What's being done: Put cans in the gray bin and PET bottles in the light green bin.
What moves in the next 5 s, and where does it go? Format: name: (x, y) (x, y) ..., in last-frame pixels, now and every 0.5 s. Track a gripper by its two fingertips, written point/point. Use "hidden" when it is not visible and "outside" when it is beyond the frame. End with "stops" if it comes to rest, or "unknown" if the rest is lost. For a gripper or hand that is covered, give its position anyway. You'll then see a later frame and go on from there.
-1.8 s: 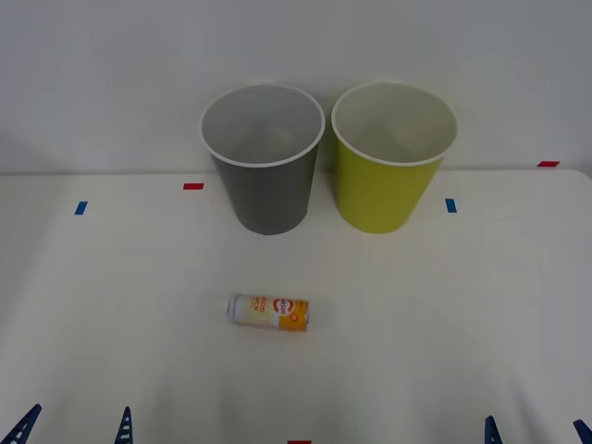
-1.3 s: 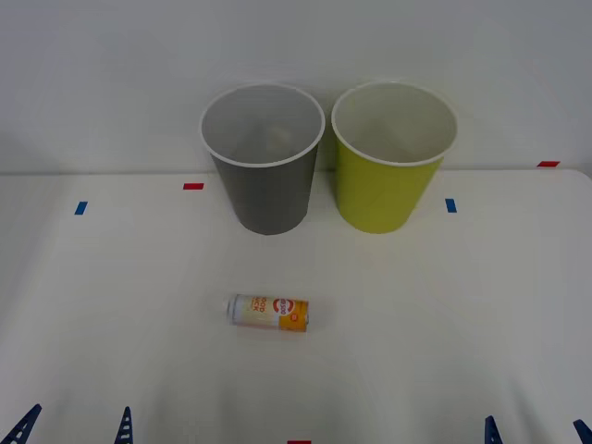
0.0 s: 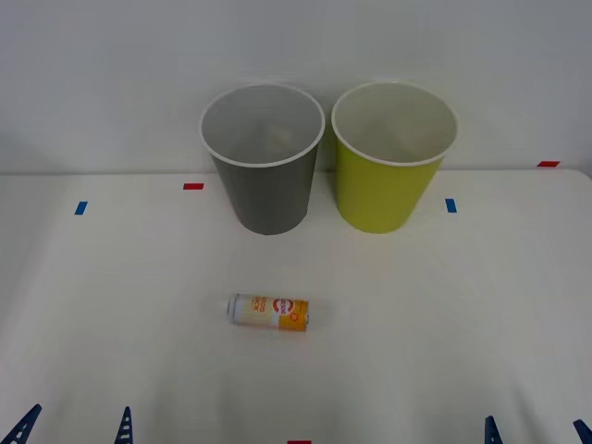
robot's left gripper: (124, 412)/(42, 409) (124, 412)/(42, 409) (136, 398)/(60, 390) (165, 382)/(101, 352) (195, 361)/(147, 314) (217, 343)/(180, 289) (224, 325)/(196, 269) (223, 333)/(214, 269) (244, 342)/(249, 275) (257, 341)/(264, 276) (269, 338)/(282, 276)

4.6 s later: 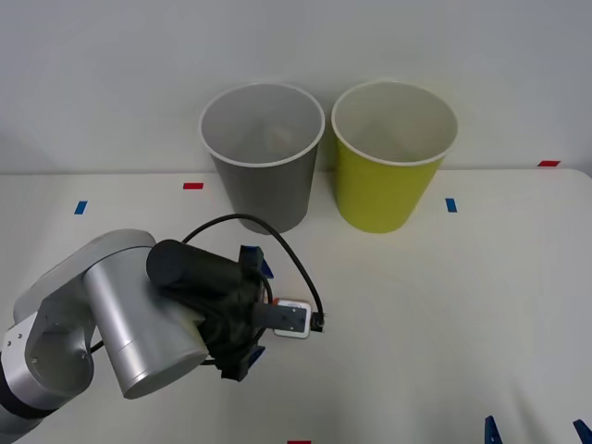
orange and white drink can: (268, 313) (268, 313) (268, 313) (268, 313) (268, 313) (266, 320) (265, 324) (266, 322) (271, 316) (276, 310) (272, 291)
robot's left gripper: (260, 344)/(269, 279) (272, 340)/(286, 278) (263, 345)/(284, 288) (266, 347)/(286, 291) (265, 350)/(283, 294) (269, 333)/(275, 313) (272, 327)/(272, 326) (272, 327)/(273, 326) (277, 323)/(278, 322) (279, 316)/(279, 315) (296, 315)/(296, 314)

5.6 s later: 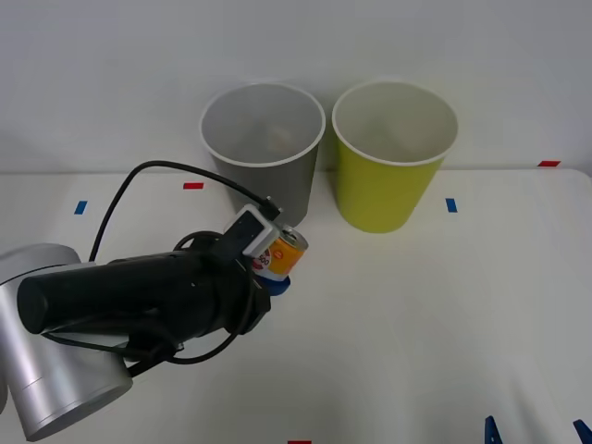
orange and white drink can: (265, 267) (231, 211) (186, 166) (147, 139) (133, 101) (154, 53) (205, 24) (249, 26) (264, 55) (271, 91) (277, 127)
robot's left gripper: (279, 272)/(278, 271) (247, 216)/(246, 215) (201, 152)/(200, 152) (162, 142)/(161, 141) (148, 104)/(146, 103) (175, 59)/(174, 58) (219, 29)/(218, 28) (265, 26)/(264, 26) (275, 40)/(274, 40) (281, 39)/(280, 38) (296, 48)/(263, 36)

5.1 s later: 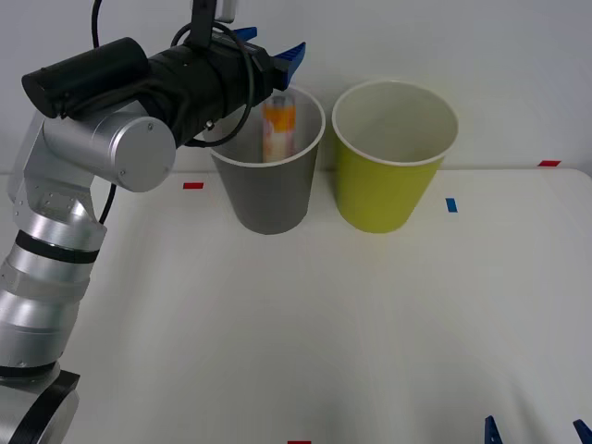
orange and white drink can: (278, 131) (265, 177) hidden hidden hidden hidden hidden hidden hidden hidden hidden
robot's left gripper: (299, 49)/(259, 35) (311, 52)/(252, 33) (308, 65)/(251, 45) (270, 93)/(212, 69) (223, 118)/(161, 91) (193, 149)/(128, 124) (158, 189)/(88, 170) (151, 252)/(86, 235) (140, 295)/(73, 279) (129, 352)/(58, 340) (122, 394)/(46, 385)

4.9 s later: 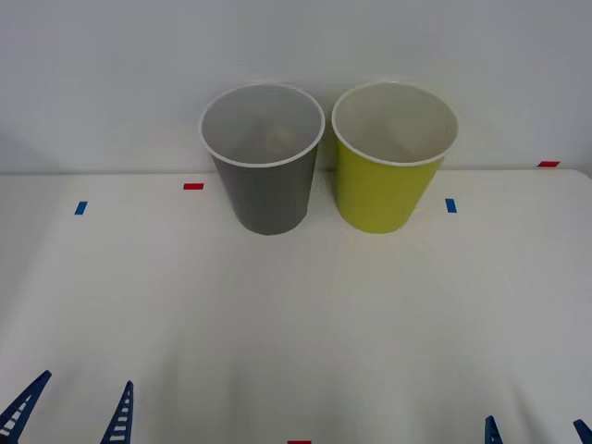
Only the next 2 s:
robot's left gripper: (126, 387)/(51, 377) (114, 415)/(34, 409) stops

